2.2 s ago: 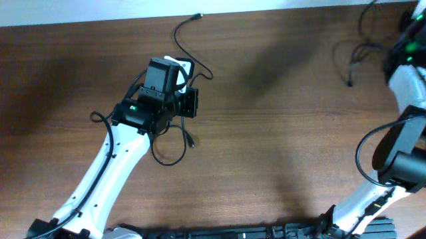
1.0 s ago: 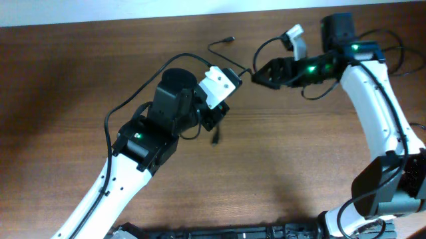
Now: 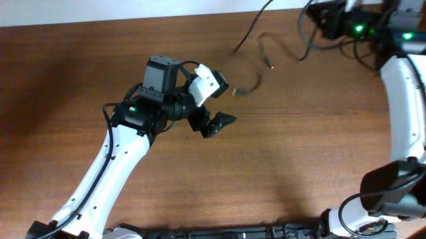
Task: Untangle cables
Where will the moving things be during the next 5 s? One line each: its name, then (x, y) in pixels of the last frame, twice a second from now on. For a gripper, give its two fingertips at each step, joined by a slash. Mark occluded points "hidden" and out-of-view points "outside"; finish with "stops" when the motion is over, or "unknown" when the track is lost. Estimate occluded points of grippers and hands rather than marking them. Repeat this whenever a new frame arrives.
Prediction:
black cable with metal plugs: (272, 48) (294, 52) (298, 61) (292, 77) (283, 95) (283, 97) (284, 77) (285, 57) (281, 53) stops
robot's right gripper: (306, 9)/(306, 9) outside (329, 34)/(329, 34) (322, 20)/(355, 26) (288, 70)/(314, 82) (279, 97)/(291, 108) (284, 100)/(286, 102) (312, 15)/(313, 15) (278, 61)/(303, 42) (319, 87)/(364, 65) (316, 144)/(358, 133)

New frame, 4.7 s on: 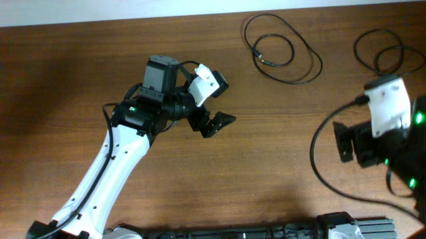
robot's left gripper: (217, 90)/(234, 118) (217, 90)/(234, 119) (217, 90)/(234, 119) (217, 90)/(234, 119) (217, 90)/(234, 118) (217, 90)/(234, 118) (217, 90)/(234, 119) (217, 90)/(234, 119) (191, 75)/(215, 101) (90, 145)/(139, 163) (95, 230)/outside
robot's right gripper: (335, 125)/(384, 109) (307, 157)/(345, 144) (306, 158)/(345, 145) (322, 177)/(367, 166) (327, 177)/(374, 167) (302, 131)/(340, 124) (298, 133)/(333, 125) stops

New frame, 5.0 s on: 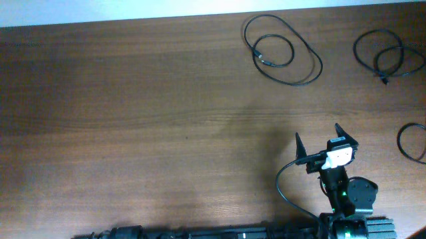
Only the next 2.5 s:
robot's left gripper: (95, 230)/outside (91, 192)/(142, 204) (115, 139)/(152, 140) stops

